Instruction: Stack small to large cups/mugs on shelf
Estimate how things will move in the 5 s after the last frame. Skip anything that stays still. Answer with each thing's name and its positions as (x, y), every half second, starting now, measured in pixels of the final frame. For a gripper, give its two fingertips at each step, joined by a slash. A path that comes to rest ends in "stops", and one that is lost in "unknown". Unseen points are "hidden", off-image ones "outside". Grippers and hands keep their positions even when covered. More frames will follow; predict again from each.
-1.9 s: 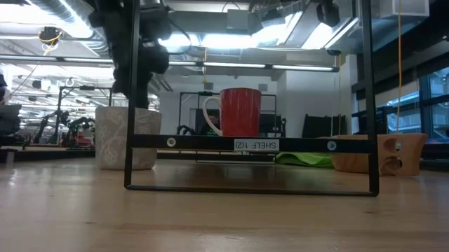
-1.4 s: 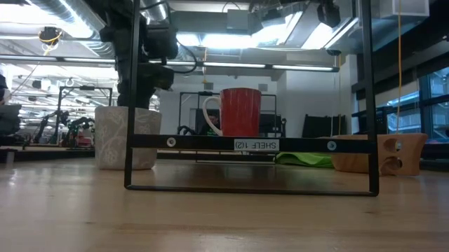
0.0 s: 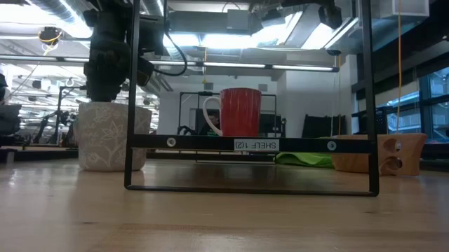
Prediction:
beige floral mug: (113, 137) (108, 137) (108, 137) (107, 137) (107, 137) (107, 137) (107, 137) (107, 137) (107, 137) (114, 131) (150, 105)
robot's left gripper: (101, 117)/(101, 117) (83, 115)/(83, 115) (94, 113)/(94, 113) (111, 97)/(113, 93) (98, 100)/(101, 97) (93, 96)/(99, 93) (93, 103)/(99, 100) (83, 120)/(90, 117) (91, 119)/(94, 118) (99, 116)/(99, 116) (130, 79)/(130, 79)

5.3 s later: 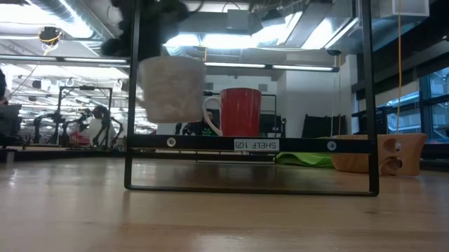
beige floral mug: (171, 90) (232, 83) (241, 99) (237, 106) (239, 105) (239, 107) stops
robot's left gripper: (155, 79)/(155, 79) (212, 73)/(213, 73) (223, 86)/(223, 86) (218, 92)/(219, 92) (220, 93)/(221, 92) (217, 93)/(218, 93) (216, 93)/(219, 93) (216, 92)/(219, 91) (236, 34)/(238, 32) outside outside
robot's right gripper: outside outside outside outside outside outside outside outside outside (390, 54)/(390, 54) (407, 111)/(407, 111)

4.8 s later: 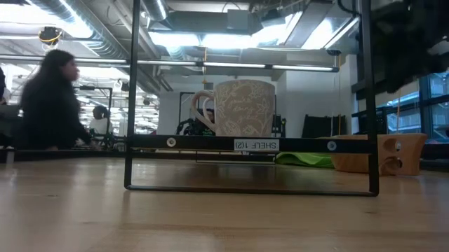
wooden cup with two-hole handle: (378, 154) (378, 154) (366, 154) (363, 154) (363, 154) (363, 154) (360, 152) (402, 154) (423, 155) stops
robot's right gripper: (392, 90)/(392, 90) (414, 125)/(414, 125) (384, 127)/(384, 127) (338, 98)/(338, 98) (336, 109)/(336, 109) (318, 126)/(318, 126) (321, 143)/(321, 143) (351, 145)/(351, 145) (358, 109)/(358, 109) (383, 70)/(383, 70) (434, 97)/(422, 105)

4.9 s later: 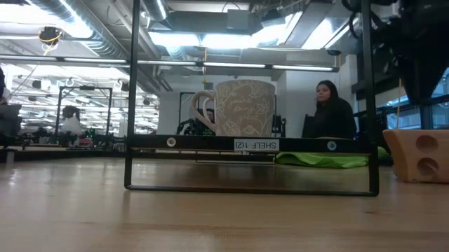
wooden cup with two-hole handle: (423, 155) (423, 155) (423, 155) (423, 155) (422, 153) (415, 140) (399, 119) (371, 83) (327, 63) (280, 57) (255, 66)
robot's right gripper: (429, 96)/(420, 102) outside/(437, 123) (444, 129)/(429, 133) outside/(434, 145) outside/(438, 150) (446, 146)/(445, 146) (430, 119)/(430, 120) (381, 85)/(381, 85) (336, 68)/(336, 69) (299, 65)/(298, 66) (267, 75)/(268, 76)

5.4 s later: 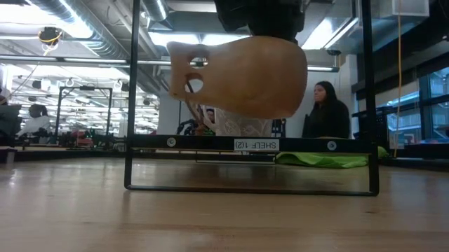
wooden cup with two-hole handle: (241, 76) (243, 76) (246, 76) (254, 86) (261, 102) (258, 104) stops
robot's left gripper: outside outside outside outside outside outside outside outside outside outside (145, 28)/(145, 25)
robot's right gripper: (265, 82)/(265, 84) (242, 75)/(243, 76) (267, 86)/(268, 87) (279, 93)/(279, 94) (287, 108)/(288, 109) (276, 87)/(279, 92) (241, 13)/(246, 26) outside (291, 0)/(294, 12) (317, 16)/(321, 31) (338, 52)/(342, 70)

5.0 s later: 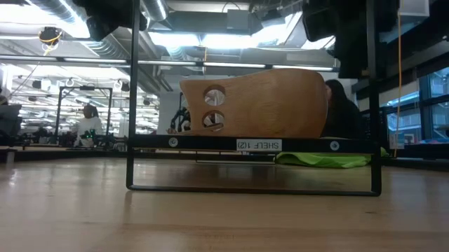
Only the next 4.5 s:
wooden cup with two-hole handle: (257, 104) (257, 104) (257, 104) (257, 104) (257, 104) (254, 104) (247, 104) (242, 104) (239, 104) (236, 104)
robot's left gripper: (145, 28)/(145, 25) (145, 29)/(145, 25) (145, 29)/(145, 26) (146, 31)/(147, 28) (148, 35)/(149, 32) (146, 38)/(146, 35) stops
robot's right gripper: (338, 52)/(342, 70) (334, 71)/(337, 89) (319, 68)/(325, 85) (336, 83)/(340, 96) (329, 105)/(330, 108) (321, 97)/(322, 101) (311, 92)/(312, 96) (308, 93)/(309, 97) (303, 90)/(304, 94) (302, 89)/(303, 93)

